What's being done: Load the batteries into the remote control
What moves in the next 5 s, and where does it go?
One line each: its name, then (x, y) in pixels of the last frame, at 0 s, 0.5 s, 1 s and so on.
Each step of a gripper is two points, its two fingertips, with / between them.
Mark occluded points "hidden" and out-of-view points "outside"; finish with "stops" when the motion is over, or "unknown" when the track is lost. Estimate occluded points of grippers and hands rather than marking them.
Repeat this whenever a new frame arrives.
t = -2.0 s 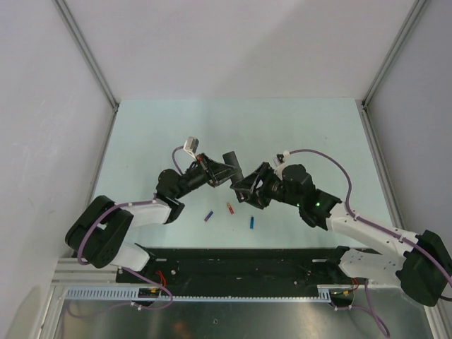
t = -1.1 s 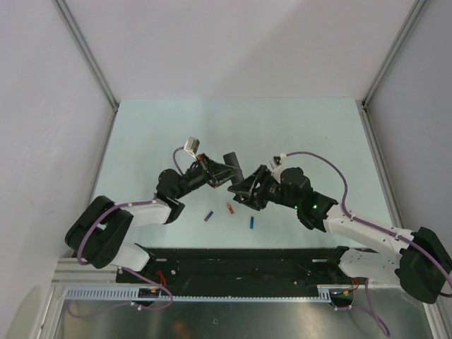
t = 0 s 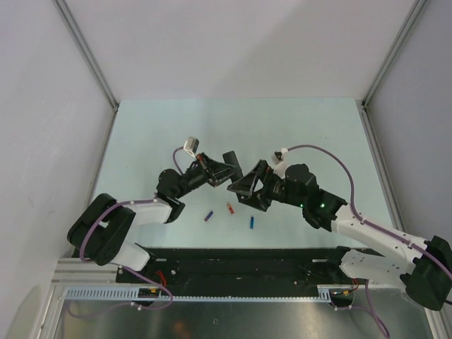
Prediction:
robot's right gripper: (229, 187)/(239, 199) (237, 185)/(248, 196) (238, 182)/(246, 193) (237, 182)/(243, 192) (234, 184)/(241, 194) (234, 184)/(242, 196) (235, 186)/(243, 196) (236, 189)/(243, 195) (234, 189)/(238, 193) stops

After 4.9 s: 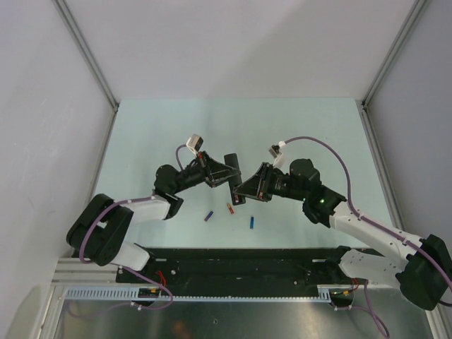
black remote control: (235, 179) (235, 179) (228, 188) (220, 200) (215, 207) (215, 207) (215, 207) (215, 207) (216, 207) (223, 205) (231, 202)
blue battery: (251, 222) (251, 222) (251, 222) (251, 222) (251, 222) (251, 222) hidden hidden hidden hidden (242, 217)
robot's left gripper: (240, 171)/(240, 170) (240, 171)/(240, 170) (232, 179)/(232, 179) (221, 195)/(221, 195) (220, 198)/(219, 198) (219, 198)/(219, 198) (219, 198)/(219, 198) (219, 198)/(219, 198) (220, 198)/(220, 198) (233, 193)/(233, 193) (239, 193)/(240, 192)
robot's right gripper: (234, 190)/(235, 191) (237, 185)/(244, 190) (258, 190)/(271, 193) (255, 219)/(267, 218) (247, 218)/(259, 217) (248, 220)/(257, 219) (249, 228)/(255, 227) (250, 227)/(254, 227) (257, 221)/(257, 221) (256, 214)/(256, 214) (247, 223)/(247, 223)

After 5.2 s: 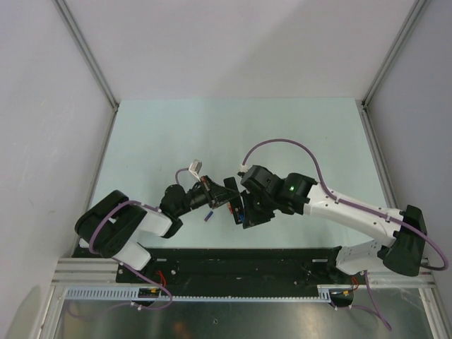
black remote control: (234, 201) (235, 201) (237, 203) (238, 204) (237, 204) (238, 203) (241, 197) (243, 192) (244, 188) stops
blue battery: (242, 217) (243, 217) (243, 216) (243, 216) (243, 216) (245, 217) (248, 211) (250, 205) (250, 201) stops
robot's left gripper: (239, 193)/(240, 192) (239, 193)/(239, 192) (242, 196)/(242, 196) (241, 197)/(242, 196) (241, 197)/(241, 196) (242, 197)/(242, 196) (243, 197)/(243, 196) (247, 185)/(247, 184) (248, 179)/(248, 179) stops
robot's right gripper: (246, 226)/(246, 226) (246, 225)/(246, 225) (247, 222)/(247, 222) (246, 222)/(246, 222) (245, 221)/(249, 221) (243, 219)/(254, 217) (239, 205)/(254, 203) (251, 202)/(268, 195) (249, 203)/(260, 194) (249, 205)/(257, 196) (248, 205)/(255, 196)

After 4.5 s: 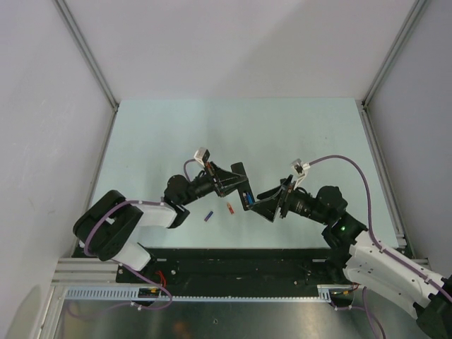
blue battery: (249, 199) (249, 198) (249, 198) (249, 197) (249, 197) (249, 197) (249, 196) (249, 196) (249, 196) (250, 204) (251, 209)
robot's right gripper: (249, 205)/(257, 196) (248, 205)/(255, 196) (248, 204)/(255, 196) (247, 204)/(254, 197) (245, 203)/(250, 197) (244, 201)/(248, 197) (244, 200)/(246, 198) (244, 200)/(245, 199) (244, 200)/(245, 200) (245, 198)/(247, 197) (246, 201)/(248, 200)

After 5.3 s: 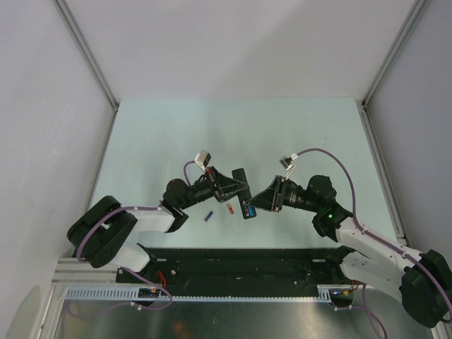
black remote control: (244, 194) (242, 197) (231, 211) (228, 217) (227, 218) (227, 218) (227, 218) (229, 215) (239, 201) (247, 194) (250, 197)
blue battery: (251, 210) (247, 212) (236, 226) (232, 232) (231, 233) (231, 233) (231, 233) (234, 230) (246, 214) (255, 206) (257, 208)
black battery cover: hidden hidden (286, 186) (286, 186) (286, 186) (286, 186) (284, 185) (282, 187) (276, 195) (272, 210) (267, 214)
robot's left gripper: (249, 185)/(248, 185) (246, 188)/(246, 188) (234, 205)/(234, 205) (232, 210)/(232, 209) (231, 209)/(231, 209) (231, 210)/(231, 209) (231, 210)/(231, 210) (233, 207)/(233, 207) (244, 188)/(244, 188) (251, 186)/(251, 186) (254, 190)/(254, 189)
robot's right gripper: (246, 201)/(247, 201) (256, 191)/(262, 190) (281, 195)/(297, 199) (278, 184)/(294, 185) (278, 190)/(293, 189) (280, 188)/(292, 188) (281, 187)/(290, 187) (279, 187)/(288, 187) (275, 193)/(285, 192) (268, 213)/(278, 211) (263, 216)/(272, 213)

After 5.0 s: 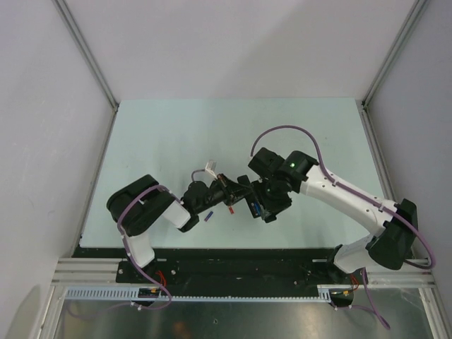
black battery cover: (268, 215) (264, 211) stops
robot's right gripper: (264, 217)/(273, 214) (261, 213)/(270, 210) (258, 213)/(267, 210) (258, 213)/(267, 210) (257, 212)/(266, 209) (257, 212)/(266, 210) (257, 213)/(266, 210) (257, 212)/(265, 210) (257, 212)/(265, 210) (255, 211)/(267, 207) (251, 197)/(274, 192)

